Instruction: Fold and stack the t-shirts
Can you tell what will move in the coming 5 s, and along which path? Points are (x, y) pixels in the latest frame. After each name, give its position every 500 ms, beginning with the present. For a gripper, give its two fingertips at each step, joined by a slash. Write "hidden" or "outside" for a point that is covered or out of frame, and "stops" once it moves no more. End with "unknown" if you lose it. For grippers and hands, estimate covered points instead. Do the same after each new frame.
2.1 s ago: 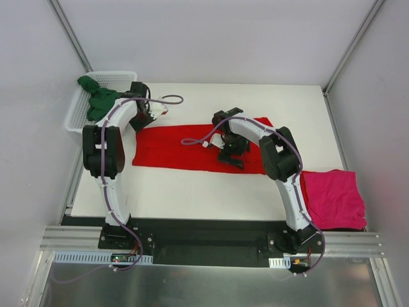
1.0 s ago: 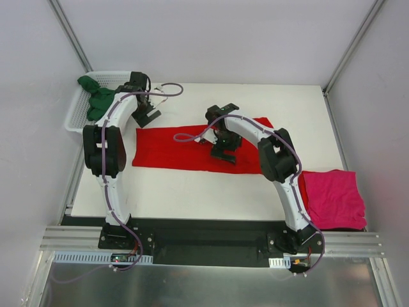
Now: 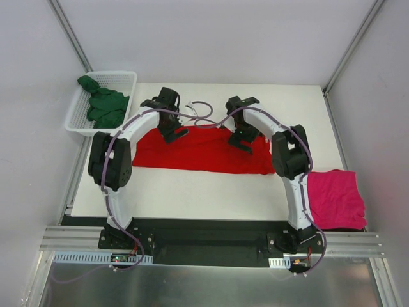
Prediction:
robot's left gripper: (164, 125)/(172, 141) (155, 144)/(163, 159) (147, 146)/(157, 160) (146, 138)/(156, 153) (147, 139)/(156, 154) (147, 140)/(156, 154) (147, 144)/(156, 158) (146, 149)/(155, 164) stops
robot's right gripper: (252, 154)/(261, 137) (250, 143)/(260, 126) (245, 127)/(257, 111) (243, 130)/(255, 114) (237, 132)/(248, 117) (229, 126)/(242, 111) (230, 128)/(241, 113) (233, 127)/(244, 111) (232, 127)/(243, 111) (209, 126)/(220, 111) (198, 137)/(209, 124)

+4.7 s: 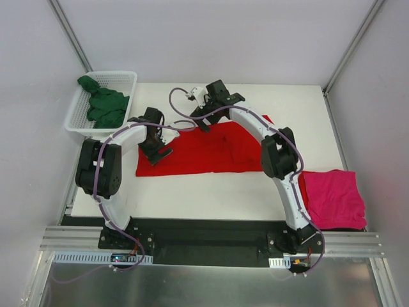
robot's left gripper: (145, 149)/(154, 164) (146, 150)/(155, 165) (148, 152)/(157, 166) (151, 153)/(161, 167) (154, 157)/(163, 171) (154, 157)/(163, 171) (155, 157)/(163, 172) (155, 157)/(164, 172) (154, 145)/(163, 160) (148, 129)/(158, 143) (167, 140)/(176, 155)
robot's right gripper: (202, 130)/(213, 115) (198, 140)/(208, 127) (195, 141)/(204, 127) (194, 137)/(203, 122) (192, 132)/(201, 116) (193, 137)/(199, 120) (194, 135)/(197, 117) (193, 134)/(196, 116) (209, 138)/(215, 121) (232, 144)/(242, 130) (243, 158)/(253, 147)

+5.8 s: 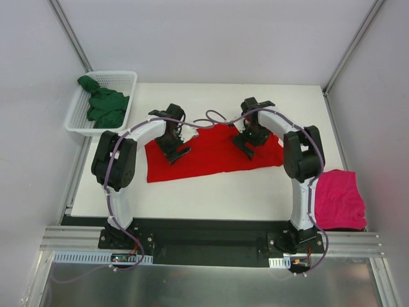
robot's left gripper: (163, 150)/(172, 164) (165, 148)/(173, 162) (165, 148)/(173, 162) (162, 146)/(171, 159) (161, 146)/(170, 159) (165, 138)/(174, 153) (200, 126)/(206, 143) (207, 131)/(211, 147) (206, 134)/(210, 150) (206, 133)/(209, 150) (190, 119)/(194, 138)
robot's right gripper: (250, 158)/(262, 145) (250, 152)/(262, 138) (252, 148)/(264, 134) (250, 141)/(261, 126) (251, 148)/(260, 135) (262, 148)/(273, 134) (274, 160)/(286, 147) (275, 157)/(286, 146) (281, 156)/(291, 145) (285, 151)/(296, 140) (272, 132)/(284, 121)

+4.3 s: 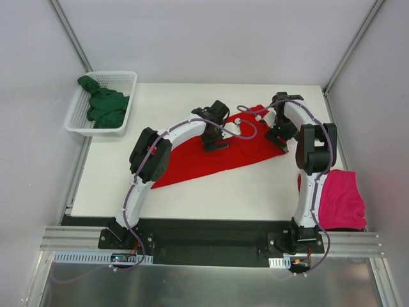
red t-shirt: (215, 147) (215, 147) (215, 147) (215, 147) (215, 147) (215, 148) (215, 149) (209, 150) stops
robot's left gripper: (206, 134)/(209, 150) (200, 122)/(204, 140) (162, 130)/(172, 144) (173, 153)/(183, 165) (165, 163)/(174, 177) (165, 166)/(173, 181) (181, 168)/(188, 184) (183, 167)/(190, 183) (168, 158)/(177, 173) (167, 159)/(176, 174) (168, 163)/(177, 175)
robot's right gripper: (286, 152)/(297, 141) (277, 139)/(289, 129) (258, 130)/(271, 121) (246, 148)/(259, 138) (251, 151)/(264, 140) (253, 147)/(265, 134) (250, 142)/(262, 129) (241, 141)/(252, 126) (245, 129)/(258, 114) (242, 133)/(253, 118) (244, 134)/(254, 118)

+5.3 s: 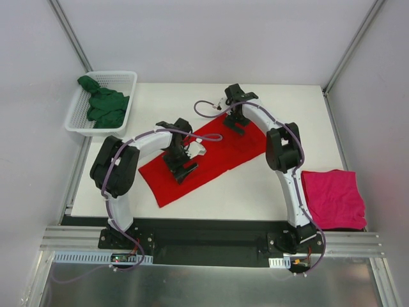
robot's left gripper: (172, 170)/(181, 184) (190, 177)/(198, 190) (201, 182)/(207, 196) (200, 192)/(207, 206) (198, 177)/(204, 191) (196, 175)/(202, 189) (195, 184)/(201, 197) (199, 192)/(205, 205) (212, 189)/(218, 201) (201, 184)/(207, 197) (204, 181)/(210, 194)
robot's right gripper: (245, 132)/(255, 116) (238, 126)/(246, 109) (225, 119)/(232, 101) (224, 112)/(231, 96) (234, 114)/(243, 97) (251, 123)/(260, 106) (248, 122)/(256, 106) (247, 119)/(252, 101) (244, 114)/(247, 96) (245, 119)/(251, 101) (236, 110)/(246, 93)

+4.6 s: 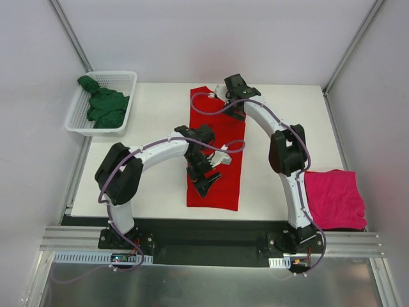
robot's left gripper: (199, 184)/(205, 197) (206, 182)/(212, 195) (210, 186)/(215, 199) (216, 189)/(221, 200) (208, 172)/(213, 188) (165, 146)/(177, 158) (148, 158)/(160, 171) (158, 166)/(163, 187) (162, 174)/(167, 194) (167, 180)/(182, 182) (175, 204)/(189, 197)
robot's right gripper: (244, 115)/(252, 98) (231, 110)/(241, 93) (225, 120)/(233, 103) (224, 120)/(231, 103) (227, 122)/(235, 103) (235, 164)/(240, 142) (248, 190)/(248, 167) (260, 201)/(260, 177) (260, 199)/(263, 175) (256, 191)/(275, 184) (246, 211)/(261, 214)

